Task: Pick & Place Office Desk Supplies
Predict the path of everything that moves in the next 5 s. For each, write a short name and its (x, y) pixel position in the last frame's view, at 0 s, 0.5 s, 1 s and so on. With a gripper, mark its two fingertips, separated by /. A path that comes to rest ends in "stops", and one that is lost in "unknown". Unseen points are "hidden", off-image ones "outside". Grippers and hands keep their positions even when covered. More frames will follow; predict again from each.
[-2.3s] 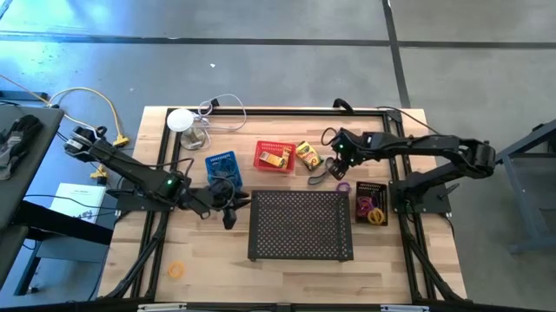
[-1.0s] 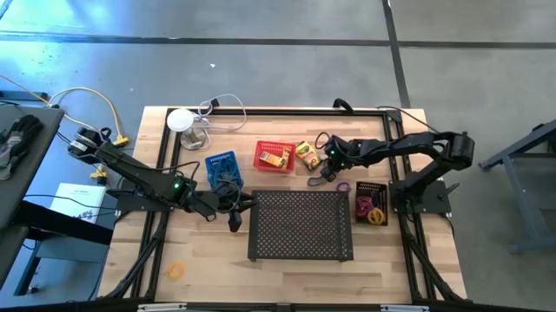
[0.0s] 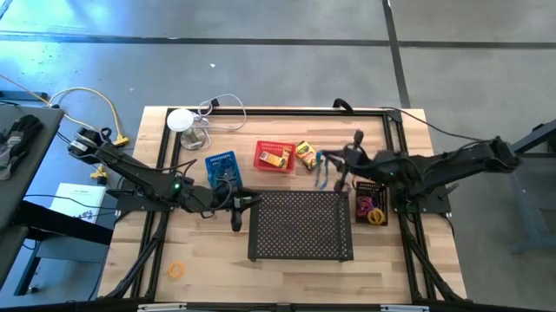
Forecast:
coiled blue cable: (321, 171) (314, 197) (303, 216) (295, 217) (295, 216) (294, 216) (293, 216) (271, 204) (236, 183) (229, 177) (229, 173)
robot's left gripper: (261, 194)/(262, 199) (278, 204)/(278, 210) (288, 211)/(288, 217) (288, 219)/(286, 225) (288, 216)/(286, 222) (287, 218)/(286, 220) (286, 219)/(286, 219) (272, 216)/(272, 216) (243, 176)/(243, 176) (222, 156)/(222, 156) (224, 165)/(224, 165)
robot's right gripper: (320, 150)/(320, 150) (309, 190)/(309, 190) (296, 208)/(296, 208) (286, 209)/(286, 209) (285, 205)/(285, 205) (285, 205)/(285, 205) (287, 207)/(288, 205) (302, 217)/(306, 204) (298, 213)/(301, 200) (294, 209)/(297, 197) (294, 212)/(296, 199)

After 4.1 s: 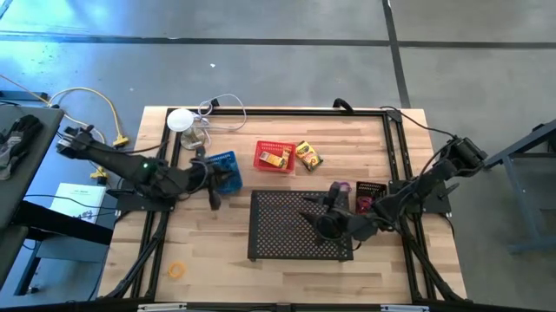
robot's left gripper: (238, 171)/(238, 171) (220, 155)/(220, 155) (228, 170)/(228, 170) (226, 179)/(226, 179) (223, 176)/(223, 176) (217, 171)/(219, 173) (224, 172)/(227, 175) (219, 187)/(221, 190) (194, 241)/(194, 245) (182, 267)/(182, 271) (177, 264)/(177, 268)

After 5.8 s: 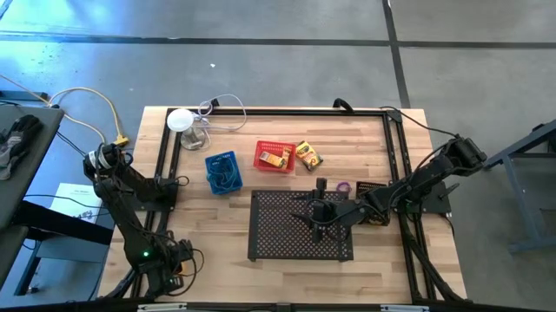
coiled orange cable: (175, 270) (176, 271) (177, 272) (188, 267) (213, 254) (259, 211) (286, 203) (287, 203) (304, 202) (333, 200) (368, 204)
robot's left gripper: (178, 263)/(179, 268) (177, 258)/(178, 271) (175, 258)/(176, 271) (176, 264)/(176, 265) (217, 245)/(217, 245) (257, 204)/(257, 204) (284, 196)/(284, 196) (284, 196)/(284, 196) (289, 205)/(290, 212) stops
robot's right gripper: (290, 213)/(291, 200) (290, 213)/(291, 200) (290, 213)/(291, 200) (290, 214)/(291, 200) (291, 215)/(291, 202) (287, 219)/(288, 205) (285, 219)/(285, 205) (283, 209)/(284, 204) (287, 211)/(287, 211) (329, 205)/(329, 205) (364, 191)/(364, 191)

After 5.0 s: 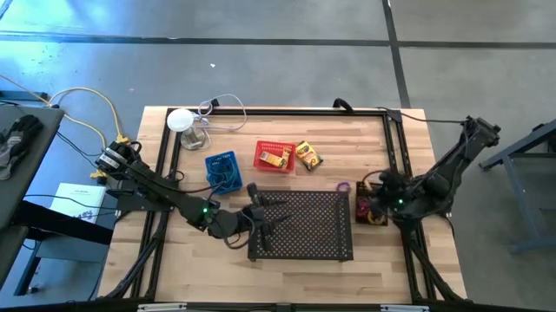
robot's right gripper: (364, 191)/(364, 191) (376, 200)/(377, 200) (373, 204)/(375, 202) (371, 192)/(377, 186) (357, 169)/(362, 163) (348, 175)/(352, 169) (344, 181)/(348, 176) (343, 184)/(347, 179) (345, 183)/(345, 182) (348, 170)/(348, 170) (365, 182)/(365, 182)

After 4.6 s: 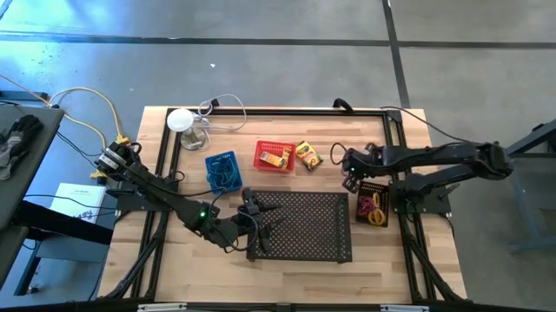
coiled purple cable: (349, 180) hidden hidden hidden (373, 203) stops
robot's left gripper: (282, 207)/(286, 218) (281, 206)/(285, 218) (278, 216)/(282, 228) (276, 221)/(279, 233) (277, 215)/(281, 227) (276, 215)/(280, 226) (275, 217)/(278, 228) (264, 212)/(267, 224) (253, 202)/(257, 213) stops
robot's right gripper: (350, 168)/(350, 168) (369, 187)/(369, 187) (381, 200)/(381, 199) (378, 203)/(384, 198) (365, 179)/(373, 172) (348, 166)/(360, 154) (322, 153)/(333, 140) (307, 153)/(318, 141) (306, 156)/(317, 144) (305, 161)/(315, 149) (303, 163)/(312, 152)

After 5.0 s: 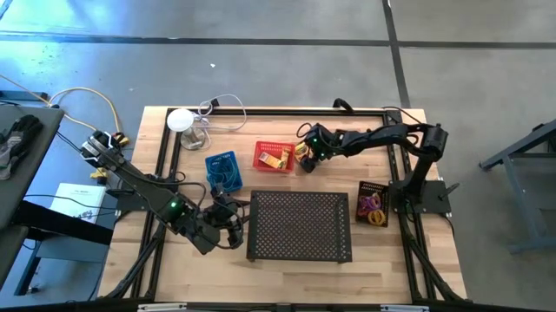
large yellow crayon box: (306, 156) (302, 158) (301, 159) (301, 159) (306, 159) (305, 156) (291, 156) (277, 156) (268, 157) (269, 161) (269, 162)
robot's right gripper: (303, 163)/(312, 152) (305, 162)/(310, 155) (306, 160)/(309, 157) (308, 157)/(308, 156) (310, 154)/(311, 154) (309, 151)/(309, 151) (306, 139)/(306, 139) (286, 141)/(286, 141) (271, 150)/(271, 150) (271, 155)/(271, 154) (272, 158)/(272, 156)

